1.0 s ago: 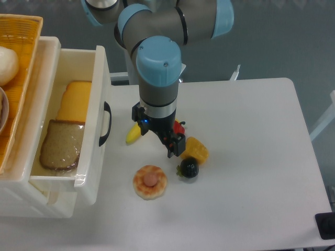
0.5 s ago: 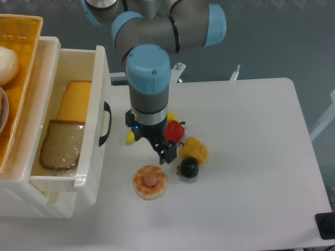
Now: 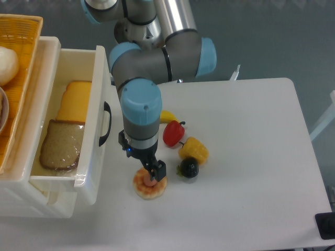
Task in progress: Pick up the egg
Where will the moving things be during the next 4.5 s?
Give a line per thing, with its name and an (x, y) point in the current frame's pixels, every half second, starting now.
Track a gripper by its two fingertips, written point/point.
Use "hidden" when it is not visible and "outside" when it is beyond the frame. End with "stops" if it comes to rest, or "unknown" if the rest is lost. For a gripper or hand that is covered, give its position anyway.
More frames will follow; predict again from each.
gripper: (152, 176)/(131, 155) (154, 180)/(131, 162) (156, 183)/(133, 167) (170, 186)/(147, 169) (169, 186)/(147, 170) (163, 186)/(142, 170) (157, 183)/(143, 173) (153, 181)/(145, 175) (157, 184)/(151, 178) (160, 182)/(155, 175)

